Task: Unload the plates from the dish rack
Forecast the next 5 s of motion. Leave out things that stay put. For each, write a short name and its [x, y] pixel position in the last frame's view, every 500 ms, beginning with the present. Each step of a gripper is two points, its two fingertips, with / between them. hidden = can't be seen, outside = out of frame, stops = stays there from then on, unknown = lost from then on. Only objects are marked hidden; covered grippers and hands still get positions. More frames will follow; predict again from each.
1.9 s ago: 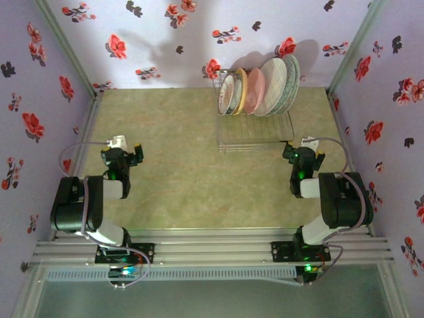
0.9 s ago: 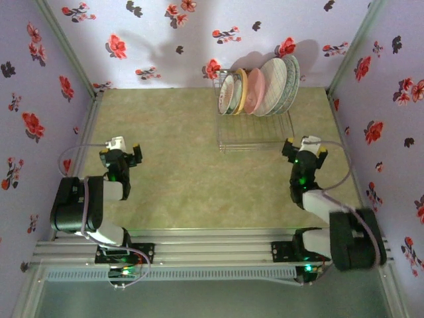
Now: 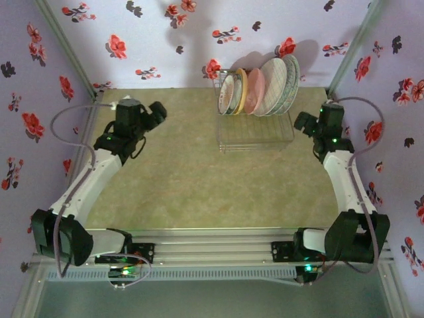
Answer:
multicolored floral plate: [285, 85] [285, 85] [285, 85] [285, 85] [286, 84] [286, 84] [293, 79] [299, 73] [309, 69] [326, 61] [291, 68]
robot's left gripper: [137, 122]/[156, 107] [166, 128]/[187, 121] [165, 123]/[187, 118] [165, 122]/[187, 118] [165, 119]/[187, 114] [165, 119]/[187, 114] [165, 118]/[187, 113] [166, 117]/[188, 112] [169, 115]/[190, 110] [190, 114]/[207, 106] [218, 106]/[231, 95]
robot's right gripper: [306, 116]/[329, 127] [290, 119]/[307, 121] [289, 111]/[301, 112] [292, 100]/[301, 101] [291, 97]/[297, 98] [293, 97]/[295, 97] [297, 95]/[298, 95] [308, 87]/[309, 87] [325, 77]/[326, 78] [343, 79]/[345, 79] [307, 89]/[308, 90]

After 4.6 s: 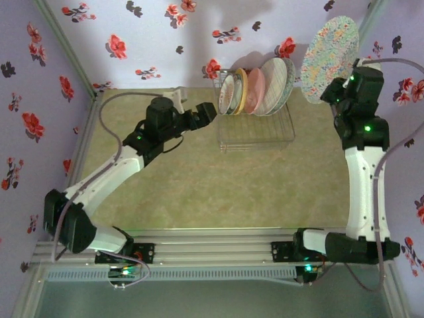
multicolored floral plate: [330, 60] [282, 70] [270, 73] [258, 76] [229, 82] [185, 96] [170, 108] [172, 110] stops
robot's left gripper: [197, 113]/[214, 105] [220, 104]/[233, 92] [224, 97]/[231, 85] [227, 86]/[227, 86] [214, 92]/[214, 91] [157, 110]/[157, 109] [156, 123]/[156, 123] [159, 120]/[159, 120] [160, 121]/[160, 121] [160, 123]/[161, 119] [160, 128]/[162, 117]
robot's right gripper: [342, 79]/[344, 79] [301, 88]/[301, 89] [279, 89]/[279, 89] [274, 94]/[274, 95] [269, 91]/[279, 101] [221, 115]/[243, 104] [207, 112]/[232, 102] [206, 111]/[231, 101] [205, 110]/[230, 100] [206, 109]/[231, 100] [213, 104]/[238, 98]

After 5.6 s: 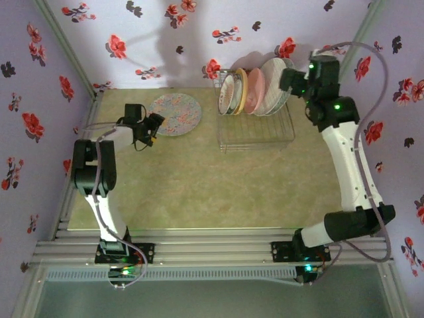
blue-green speckled plate: [279, 87] [279, 87] [279, 87] [279, 87] [279, 87] [280, 86] [287, 77] [306, 64] [314, 57] [284, 54] [246, 54]
robot's left gripper: [154, 136]/[160, 121] [172, 121]/[186, 110] [185, 115]/[200, 110] [184, 111]/[200, 108] [183, 110]/[199, 106] [183, 110]/[199, 106] [183, 110]/[200, 106] [185, 108]/[202, 104] [200, 98]/[215, 93] [214, 95]/[227, 85] [209, 86]/[216, 74]
robot's right gripper: [292, 70]/[320, 79] [298, 77]/[319, 87] [293, 84]/[305, 89] [291, 89]/[298, 92] [290, 86]/[294, 88] [291, 87]/[292, 87] [300, 78]/[301, 78] [320, 67]/[321, 68] [332, 65]/[333, 66] [302, 66]/[303, 67] [270, 66]/[271, 67]

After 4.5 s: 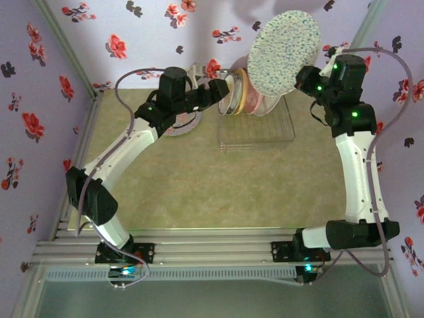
blue-green speckled plate: [284, 54] [246, 54] [239, 59] [230, 62] [195, 65] [179, 85] [170, 109] [170, 114] [171, 114] stops
robot's left gripper: [214, 95]/[227, 85] [209, 86]/[217, 75] [209, 82]/[211, 78] [205, 75]/[205, 75] [172, 81]/[172, 80] [149, 108]/[149, 108] [152, 125]/[152, 125] [155, 126]/[155, 126] [157, 124]/[157, 124] [158, 127]/[159, 121] [158, 130]/[160, 121]
robot's right gripper: [303, 66]/[304, 67] [271, 66]/[271, 67] [260, 72]/[261, 73] [255, 71]/[259, 79] [249, 75]/[260, 84] [220, 94]/[242, 89] [214, 99]/[236, 92] stops

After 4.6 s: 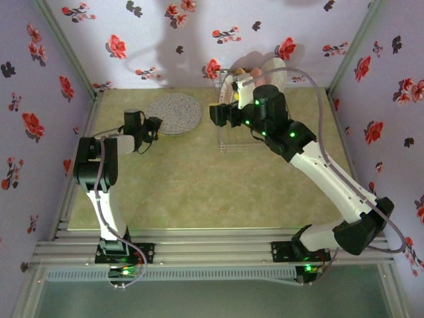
cream plaid plate: [270, 87] [270, 87] [270, 87] [270, 87] [270, 87] [270, 87] [270, 87] [269, 87] [269, 86] [268, 86] [275, 80]
robot's left gripper: [158, 128]/[160, 121] [158, 130]/[160, 121] [158, 131]/[161, 121] [156, 132]/[161, 120] [150, 138]/[158, 124] [151, 126]/[160, 111] [165, 113]/[179, 101] [184, 108]/[201, 102] [186, 102]/[202, 99] [181, 98]/[196, 94] [179, 98]/[194, 95]
robot's right gripper: [213, 100]/[235, 93] [212, 100]/[235, 93] [213, 101]/[237, 95] [215, 101]/[239, 95] [221, 99]/[247, 93] [255, 85]/[283, 86] [294, 80]/[317, 88] [284, 81]/[301, 88] [281, 80]/[294, 85] [277, 82]/[284, 84] [277, 82]/[278, 82]

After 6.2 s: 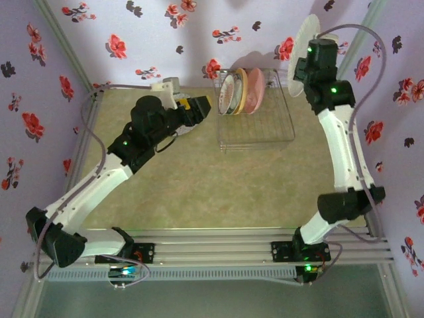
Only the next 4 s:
cream plaid plate: [304, 56] [280, 62] [256, 68] [241, 73] [223, 74] [187, 87] [172, 105] [172, 109] [173, 112]
robot's left gripper: [190, 98]/[205, 94] [197, 95]/[207, 85] [201, 95]/[207, 83] [205, 88]/[205, 87] [193, 79]/[194, 79] [156, 101]/[156, 101] [150, 115]/[150, 114] [149, 119]/[150, 118] [152, 124]/[152, 124]
robot's right gripper: [315, 59]/[316, 60] [293, 71]/[295, 72] [266, 75]/[267, 76] [262, 80]/[262, 81] [258, 77]/[265, 90] [255, 86]/[273, 90] [234, 97]/[256, 91] [229, 98]/[252, 91] [228, 98]/[250, 92]

